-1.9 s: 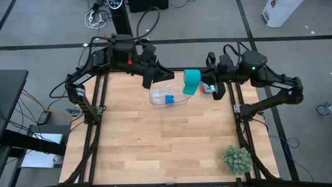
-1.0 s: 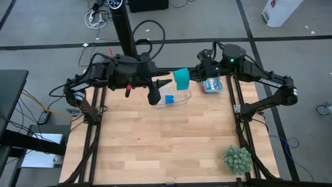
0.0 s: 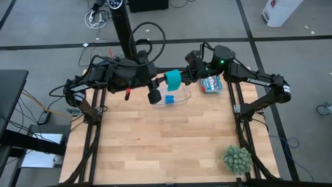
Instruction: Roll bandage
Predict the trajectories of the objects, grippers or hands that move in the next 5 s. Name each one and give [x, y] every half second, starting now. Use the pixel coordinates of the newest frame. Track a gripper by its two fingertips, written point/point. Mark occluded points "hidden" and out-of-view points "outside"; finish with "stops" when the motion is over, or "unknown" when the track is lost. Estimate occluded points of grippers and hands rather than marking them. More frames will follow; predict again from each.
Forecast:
teal bandage roll: [173, 79] [173, 76] [173, 72] [175, 69] [182, 68] [183, 70] [182, 78] [174, 100] [162, 121] hidden hidden
robot's left gripper: [167, 70]/[169, 75] [167, 72]/[167, 73] [169, 74]/[170, 74] [170, 68]/[171, 68] [178, 70]/[179, 70] [179, 73]/[180, 73] [179, 75]/[179, 75] [170, 94]/[170, 95] [156, 120]/[157, 121] [147, 128]/[147, 129] [142, 125]/[143, 126]
robot's right gripper: [172, 79]/[171, 79] [178, 74]/[176, 74] [188, 73]/[185, 69] [184, 77]/[182, 73] [177, 78]/[177, 76] [179, 71]/[179, 71] [181, 83]/[181, 83] [191, 75]/[191, 75] [187, 76]/[187, 76] stops

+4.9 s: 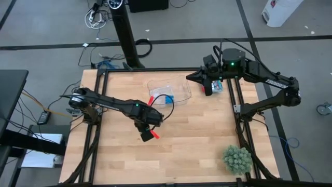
robot's left gripper: [143, 127]/[144, 128] [138, 126]/[138, 127] [138, 123]/[140, 127] [147, 112]/[149, 117] [155, 73]/[160, 76] [168, 74]/[170, 80] [151, 77]/[152, 81] [138, 80]/[138, 84] [139, 79]/[139, 82] [143, 78]/[144, 81] [151, 71]/[153, 70]
robot's right gripper: [187, 78]/[187, 78] [186, 77]/[186, 77] [186, 76]/[186, 76] [183, 79]/[183, 79] [181, 74]/[181, 74] [180, 73]/[180, 72] [171, 74]/[171, 73] [153, 76]/[153, 76] [153, 66]/[153, 66] [152, 71]/[152, 71] [169, 93]/[169, 92]

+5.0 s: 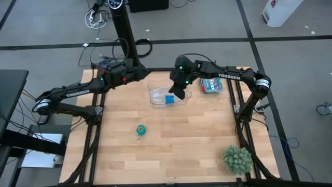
blue bandage roll: [170, 99] hidden hidden hidden hidden hidden [173, 84] [168, 75] [166, 70] stops
clear plastic bag: [162, 96] [162, 96] [162, 96] [162, 96] [164, 92] [165, 87] [169, 79] [166, 68] [165, 62] [165, 61] [166, 59]
robot's left gripper: [151, 71]/[153, 70] [155, 69]/[156, 68] [155, 70]/[156, 70] [156, 71]/[157, 71] [156, 72]/[157, 71] [154, 64]/[154, 64] [153, 61]/[153, 62] [152, 62]/[150, 63] [149, 60]/[146, 61] [152, 59]/[149, 60] [157, 58]/[154, 59]
robot's right gripper: [169, 93]/[169, 92] [167, 95]/[168, 93] [163, 100]/[164, 96] [165, 98]/[166, 93] [166, 95]/[166, 95] [165, 80]/[165, 80] [175, 75]/[175, 75] [172, 63]/[172, 63] [171, 58]/[171, 58] [171, 55]/[171, 55] [173, 54]/[173, 54]

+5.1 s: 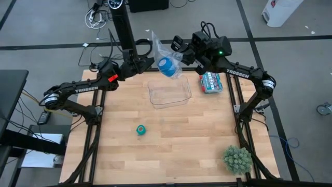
blue bandage roll: [167, 67] [165, 67] [165, 64] [165, 63] [163, 68] [162, 69] [164, 67] [170, 68] [166, 88] [164, 92] [163, 87]
clear plastic bag: [167, 59] [166, 59] [165, 57] [166, 55] [163, 60] [164, 62] [165, 61] [168, 64] [169, 81] [170, 89] [169, 90]
robot's left gripper: [157, 58]/[154, 59] [155, 58]/[152, 59] [154, 57]/[150, 58] [155, 57]/[152, 58] [155, 55]/[151, 56] [152, 55]/[151, 55] [150, 54]/[150, 54] [150, 63]/[150, 63] [154, 72]/[154, 72] [157, 76]/[157, 76] [160, 78]/[160, 78]
robot's right gripper: [173, 54]/[173, 54] [171, 54]/[171, 54] [173, 51]/[173, 51] [172, 51]/[172, 51] [169, 54]/[169, 54] [167, 55]/[167, 55] [169, 52]/[169, 52] [176, 58]/[175, 57] [180, 61]/[179, 60] [180, 64]/[178, 61] [168, 79]/[168, 76]

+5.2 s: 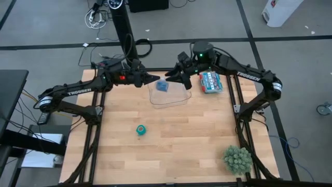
blue bandage roll: [162, 86] [164, 95] [163, 89] [160, 91] [159, 92] [159, 92] [158, 93] [158, 95] [159, 98] stops
robot's left gripper: [160, 78]/[160, 78] [160, 79]/[160, 79] [160, 79]/[160, 79] [160, 78]/[160, 78] [160, 78]/[160, 78] [160, 79]/[160, 79] [160, 79]/[160, 79] [160, 80]/[160, 80] [160, 82]/[160, 82] stops
robot's right gripper: [166, 80]/[166, 76] [163, 82]/[163, 79] [163, 80]/[163, 80] [164, 82]/[164, 82] [169, 86]/[169, 86] [173, 89]/[173, 89] [180, 93]/[180, 93] [184, 96]/[184, 96] [186, 98]/[186, 98] [178, 93]/[178, 91] [177, 93]/[177, 92]

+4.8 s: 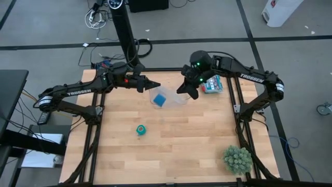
blue bandage roll: [160, 100] [160, 98] [159, 99] [162, 103] [165, 107] [168, 112] [166, 114] [168, 112] [168, 109] [171, 111] [167, 111]
clear plastic bag: [167, 97] [167, 97] [167, 97] [168, 100] [170, 103] [172, 106] [170, 110] [171, 109] stops
robot's left gripper: [160, 85]/[160, 85] [161, 85]/[161, 85] [161, 84]/[161, 84] [161, 89]/[161, 90] [160, 95]/[161, 97] [162, 98]/[163, 101] [163, 104]/[164, 108] [164, 105]/[164, 108] [162, 110]/[162, 110] [164, 110]/[164, 110] [165, 103]/[165, 107]
robot's right gripper: [178, 93]/[178, 92] [176, 94]/[176, 93] [171, 95]/[171, 95] [175, 96]/[175, 96] [179, 103]/[179, 103] [172, 107]/[172, 107] [167, 107]/[167, 107] [167, 109]/[167, 109] [167, 105]/[167, 105] stops

